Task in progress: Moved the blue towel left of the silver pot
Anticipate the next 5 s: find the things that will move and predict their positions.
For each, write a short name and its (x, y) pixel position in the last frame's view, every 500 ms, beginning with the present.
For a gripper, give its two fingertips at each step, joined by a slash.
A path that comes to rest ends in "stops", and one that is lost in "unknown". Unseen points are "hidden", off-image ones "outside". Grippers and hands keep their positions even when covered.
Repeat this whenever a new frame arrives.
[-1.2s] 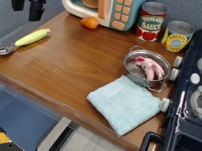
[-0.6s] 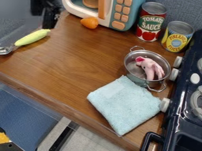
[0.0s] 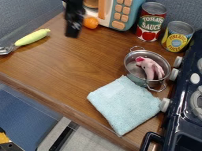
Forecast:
light blue towel: (124, 104) (124, 104) (124, 104) (124, 104) (124, 104) (116, 99) (96, 86) (77, 71) (63, 59) (68, 53) (69, 52)
silver pot: (147, 68) (147, 68) (147, 68) (147, 68) (147, 68) (145, 67) (141, 66) stops
pink plush toy: (150, 67) (150, 67) (150, 67) (150, 67) (150, 67) (148, 67) (146, 66) stops
black robot gripper: (72, 37)/(72, 21) (95, 68)/(104, 51) (100, 82)/(113, 66) (106, 96)/(122, 80) (109, 106)/(126, 91) (99, 103)/(116, 88) (81, 90)/(96, 76) (63, 76)/(76, 62) (51, 64)/(62, 51) (62, 51)/(71, 39) (66, 47)/(74, 36)

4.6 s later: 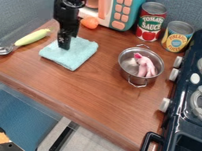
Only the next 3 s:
light blue towel: (69, 52) (69, 52) (72, 51) (91, 52) (105, 53) (108, 53) (107, 52)
black robot gripper: (65, 49)/(73, 37) (66, 47)/(74, 35) (69, 47)/(78, 35) (90, 48)/(99, 36) (104, 49)/(113, 38) (109, 45)/(119, 34) (110, 35)/(120, 23)

